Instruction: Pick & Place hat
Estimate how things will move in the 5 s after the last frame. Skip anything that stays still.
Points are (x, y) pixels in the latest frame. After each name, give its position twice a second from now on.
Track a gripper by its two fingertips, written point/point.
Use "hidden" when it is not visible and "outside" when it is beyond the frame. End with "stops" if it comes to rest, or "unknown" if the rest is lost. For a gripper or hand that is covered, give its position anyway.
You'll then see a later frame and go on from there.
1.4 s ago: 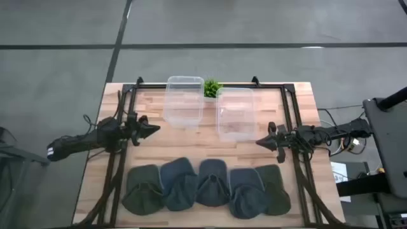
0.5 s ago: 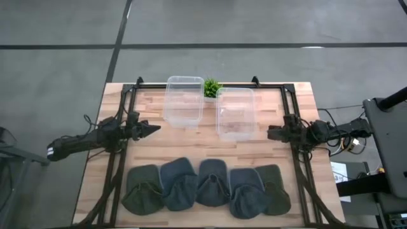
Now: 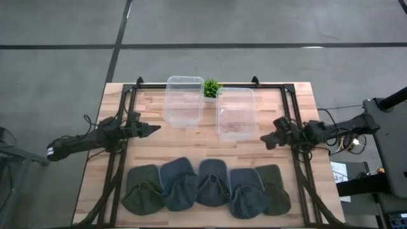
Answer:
dark green cap: (272, 190) (272, 190) (272, 190) (272, 190) (273, 190) (273, 183) (270, 166) (268, 148) (262, 127) (252, 109) (238, 100)
blue cap: (248, 193) (248, 193) (248, 193) (248, 194) (246, 197) (246, 196) (247, 189) (249, 183) (250, 177) stops
robot's right gripper: (261, 139)/(260, 139) (268, 169)/(271, 169) (281, 169)/(287, 166) (276, 171)/(282, 168) (276, 174)/(281, 172) (277, 172)/(277, 172) (289, 150)/(289, 150) (283, 143)/(283, 143) (277, 129)/(277, 129) (274, 97)/(274, 97) (252, 85)/(252, 85)

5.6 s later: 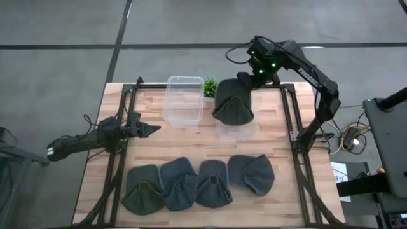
dark green cap: (233, 102) (237, 114) (235, 116) stops
robot's left gripper: (162, 128)/(162, 128) (162, 129)/(162, 129) (162, 129)/(162, 129) (162, 129)/(162, 129) (162, 129)/(162, 129) (161, 128)/(161, 128) (157, 120)/(155, 119) (146, 144)/(148, 145) (140, 155)/(141, 158) (137, 158)/(140, 161) (150, 156)/(150, 160)
robot's right gripper: (246, 93)/(246, 93) (248, 103)/(248, 103) (244, 107)/(244, 107) (241, 106)/(245, 105) (241, 99)/(247, 97) (238, 109)/(243, 106) (234, 126)/(238, 122) (234, 129)/(238, 125) (234, 131)/(237, 127) stops

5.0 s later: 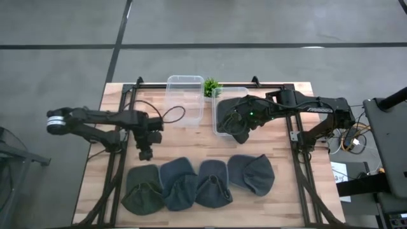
dark green cap: (143, 190) (143, 190) (142, 193) (140, 197) (139, 199) (138, 201) stops
robot's left gripper: (150, 156)/(150, 160) (156, 158)/(156, 162) (155, 167)/(154, 170) (162, 168)/(160, 172) (155, 177)/(153, 181) (155, 178)/(154, 182) (161, 178)/(158, 182) (158, 178)/(157, 182) (158, 179)/(156, 183) (159, 177)/(157, 182) (156, 185)/(154, 189)

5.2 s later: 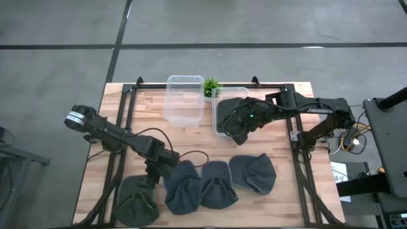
dark green cap: (137, 202) (136, 202) (135, 203) (141, 195) (139, 186) (142, 181) (156, 178) (169, 175) (170, 177) (169, 178) (168, 180)
robot's left gripper: (157, 184)/(154, 188) (154, 180)/(150, 184) (150, 183)/(147, 186) (148, 176)/(148, 176) (146, 168)/(146, 168) (145, 162)/(145, 162) (160, 155)/(160, 155) (169, 153)/(169, 154) (170, 154)/(170, 154) (168, 154)/(168, 154) (166, 155)/(166, 155)
robot's right gripper: (232, 132)/(234, 130) (232, 132)/(234, 130) (232, 132)/(234, 130) (232, 132)/(234, 130) (229, 128)/(230, 127) (223, 125)/(224, 123) (211, 135)/(212, 133) (190, 153)/(192, 148) (178, 162)/(180, 156) (179, 160)/(180, 155) (177, 156)/(179, 148)

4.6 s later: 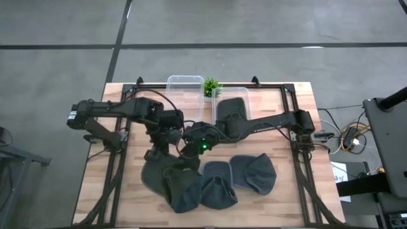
dark green cap: (169, 178) (168, 180) (172, 167) (172, 169) (176, 168) (188, 150) (216, 120) (235, 104) (236, 105) (235, 109) (233, 112)
robot's left gripper: (167, 154)/(167, 155) (166, 154)/(166, 154) (167, 144)/(167, 144) (167, 144)/(167, 145) (171, 135)/(170, 139) (160, 118)/(160, 124) (150, 115)/(150, 121) (154, 116)/(154, 123) (152, 116)/(152, 123) stops
robot's right gripper: (179, 158)/(181, 152) (175, 156)/(176, 147) (176, 156)/(177, 148) (176, 154)/(177, 150) (178, 152)/(178, 152) (187, 140)/(187, 140) (225, 105)/(225, 105) (251, 88)/(251, 88) (240, 89)/(240, 89) (238, 99)/(238, 99) (240, 103)/(240, 103)

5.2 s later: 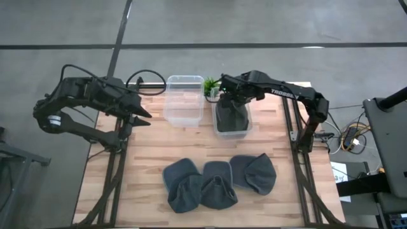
blue cap: (253, 174) (253, 174) (253, 174) (253, 174) (253, 174) (253, 174) (253, 174) (253, 175) (255, 169) (248, 152) (225, 127)
robot's left gripper: (151, 117)/(151, 123) (154, 117)/(153, 124) (158, 120)/(158, 126) (158, 120)/(158, 126) (158, 120)/(158, 126) (158, 120)/(158, 126) (161, 120)/(162, 126) (161, 120)/(162, 126) (161, 121)/(162, 126) (163, 120)/(164, 126) (173, 116)/(174, 121)
robot's right gripper: (238, 101)/(238, 101) (234, 105)/(241, 103) (237, 125)/(243, 119) (254, 153)/(258, 144) (254, 164)/(257, 155) (254, 162)/(257, 154) (251, 161)/(254, 154) (249, 167)/(251, 161) (253, 160)/(253, 160) (256, 150)/(256, 150) (233, 126)/(233, 126)

